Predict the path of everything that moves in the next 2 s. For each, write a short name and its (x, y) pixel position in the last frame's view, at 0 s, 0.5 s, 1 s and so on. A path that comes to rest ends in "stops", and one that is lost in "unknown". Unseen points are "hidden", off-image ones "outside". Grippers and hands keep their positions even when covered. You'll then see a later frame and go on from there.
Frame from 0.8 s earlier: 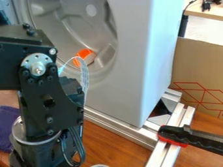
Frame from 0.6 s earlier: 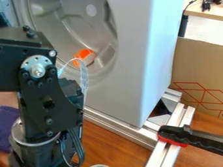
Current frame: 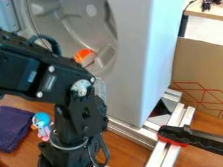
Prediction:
yellow and green tin can: (100, 166) hidden hidden (107, 166) (106, 153)

